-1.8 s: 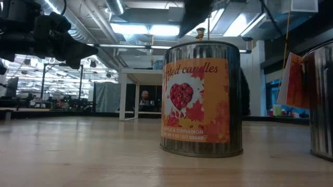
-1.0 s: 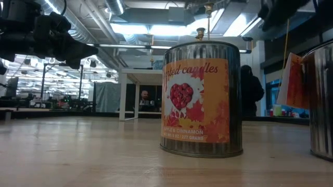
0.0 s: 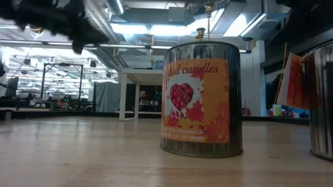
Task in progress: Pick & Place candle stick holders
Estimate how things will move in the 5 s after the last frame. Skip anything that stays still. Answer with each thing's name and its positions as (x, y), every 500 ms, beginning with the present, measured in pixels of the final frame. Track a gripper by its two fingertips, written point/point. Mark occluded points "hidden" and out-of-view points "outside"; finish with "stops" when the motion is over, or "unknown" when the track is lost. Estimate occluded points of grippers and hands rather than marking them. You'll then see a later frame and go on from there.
robot's left gripper: (109, 41)/(109, 41) (141, 53)/(141, 53) (152, 75)/(152, 75) (158, 71)/(158, 71) (163, 66)/(163, 66) (170, 67)/(170, 67) (172, 62)/(173, 62) (152, 39)/(152, 39) (117, 23)/(117, 23) (107, 31)/(107, 31) (108, 27)/(108, 27)
robot's right gripper: (271, 46)/(271, 46) (267, 45)/(267, 45) (267, 45)/(267, 45) (268, 45)/(268, 45) (269, 45)/(269, 45) (269, 45)/(269, 45) (270, 45)/(270, 45) (275, 25)/(275, 25) outside (280, 18)/(280, 18) (274, 46)/(274, 46)

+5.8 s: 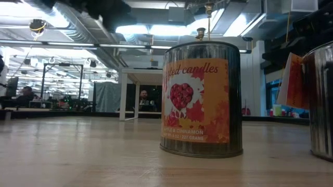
robot's left gripper: (136, 22)/(130, 10) (165, 6)/outside (194, 3)/outside (191, 18)/outside (195, 30)/outside (195, 46)/(201, 0) (193, 49)/(195, 20) (188, 77)/(191, 48) (193, 77)/(196, 39) (195, 99)/(189, 80) (208, 92)/(208, 73)

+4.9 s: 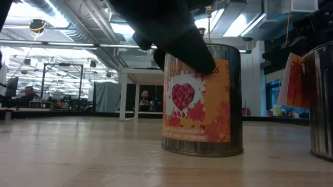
orange-labelled candle tin: (202, 100) (202, 100) (191, 83) (158, 47) (140, 29) (143, 47) (147, 60) (150, 62) stops
robot's left gripper: (208, 92)/(208, 71) (203, 118)/(205, 114) (201, 104)/(204, 98) (170, 64)/(165, 51) (140, 39)/(141, 25) (142, 56)/(148, 48) (146, 74)/(152, 70) (149, 75)/(155, 71) (147, 67)/(152, 63) (140, 40)/(144, 33) (153, 14)/outside

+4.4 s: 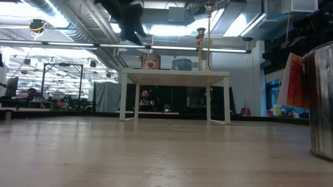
robot's left gripper: (142, 46)/(146, 39) (148, 17)/(144, 4) (170, 15)/outside outside outside (328, 32)/outside outside outside outside outside outside

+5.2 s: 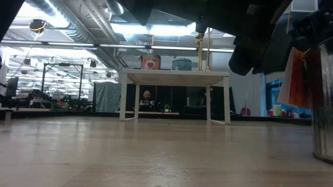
silver ribbed candle with tag: (326, 101) (325, 101) (321, 102) (319, 102) (310, 87) (290, 49) (227, 21) (177, 20) (155, 34) (146, 45) (146, 53)
robot's left gripper: outside outside outside outside outside (304, 63)/outside (231, 9)/outside (161, 7)/outside (150, 25)/(162, 15) (142, 51)/(154, 46) (143, 56)/(155, 50)

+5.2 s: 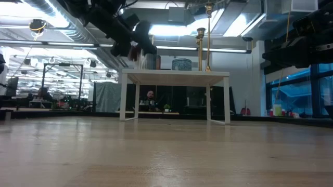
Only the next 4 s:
robot's left gripper: (144, 58)/(156, 53) (146, 58)/(159, 52) (141, 37)/(153, 30) (123, 37)/(129, 30) (108, 29)/(96, 15) (100, 40)/(91, 30) (98, 67)/(91, 60) (98, 68)/(91, 63) (98, 68)/(91, 63)

